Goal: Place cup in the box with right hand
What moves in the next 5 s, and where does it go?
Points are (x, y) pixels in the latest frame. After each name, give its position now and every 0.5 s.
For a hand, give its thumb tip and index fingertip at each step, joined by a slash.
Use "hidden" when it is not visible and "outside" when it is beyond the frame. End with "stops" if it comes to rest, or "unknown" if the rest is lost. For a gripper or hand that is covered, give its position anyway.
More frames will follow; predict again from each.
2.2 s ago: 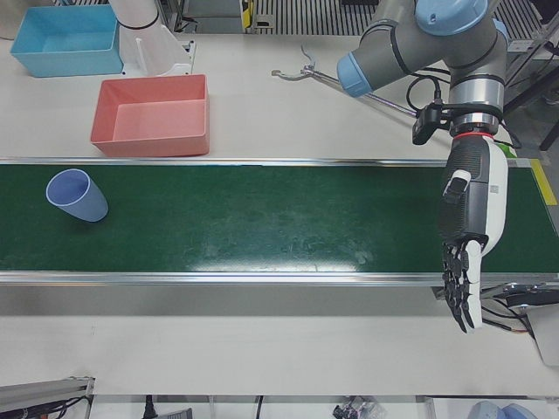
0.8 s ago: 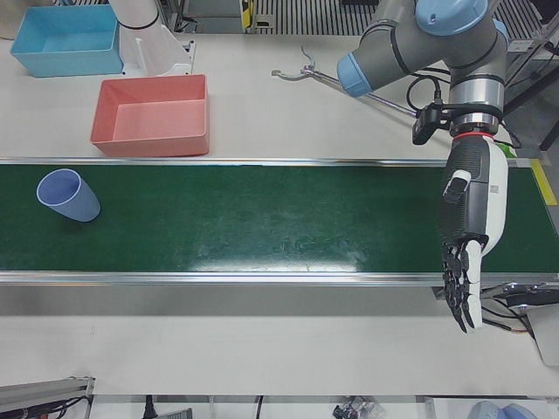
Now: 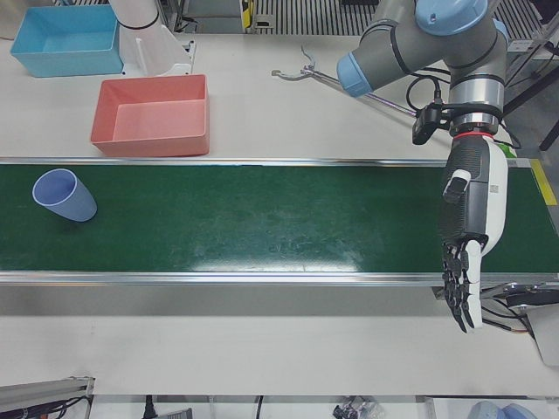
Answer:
blue plastic cup: (66, 196) (62, 195) (59, 195) (56, 195) (53, 195) (51, 195) (48, 195) (45, 195) (42, 195) (39, 195) (36, 195)

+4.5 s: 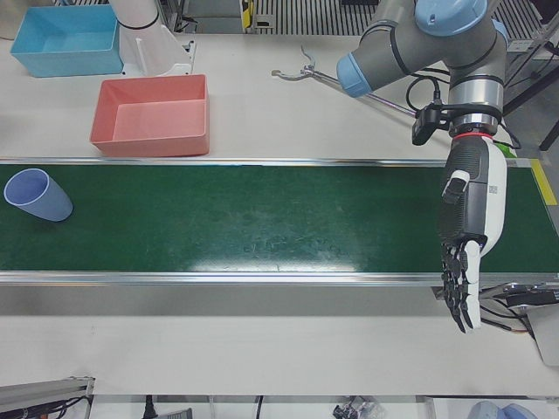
blue plastic cup: (39, 195) (36, 195) (34, 195) (31, 195) (29, 195) (27, 195) (25, 195) (23, 195) (20, 195) (16, 195) (14, 195)

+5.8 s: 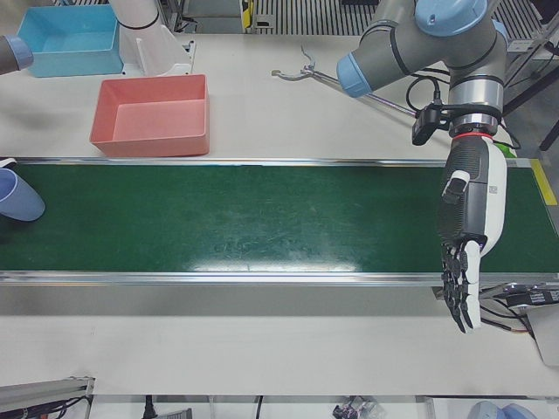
blue plastic cup: (10, 195) (7, 195) (5, 195) (3, 194) (2, 194) (1, 183) (24, 154) (57, 119) (90, 84) (112, 87) (128, 107)
left robot hand: (14, 161)/(0, 214) (13, 161)/(0, 214) (13, 160)/(0, 213) (13, 160)/(0, 211) (12, 160)/(0, 210) (5, 147)/(0, 198) (23, 118)/(26, 168) (53, 83)/(62, 132) (83, 47)/(99, 95) (96, 35)/(110, 83) (100, 32)/(110, 83)

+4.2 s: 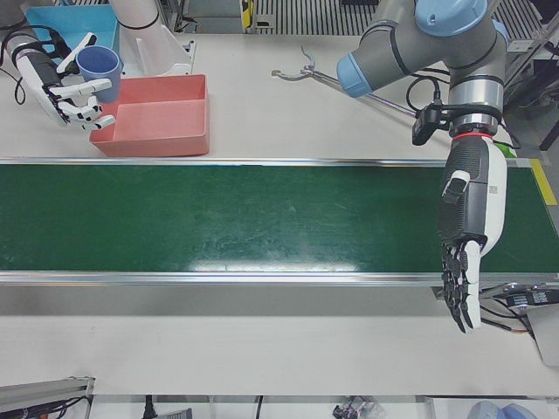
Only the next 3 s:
blue plastic cup: (100, 73) (117, 93) (133, 112) (155, 129) (185, 134) stops
left robot hand: (93, 37)/(110, 84) (97, 34)/(110, 83) (101, 32)/(109, 83) (90, 29)/(90, 79) (46, 25)/(31, 70) outside outside

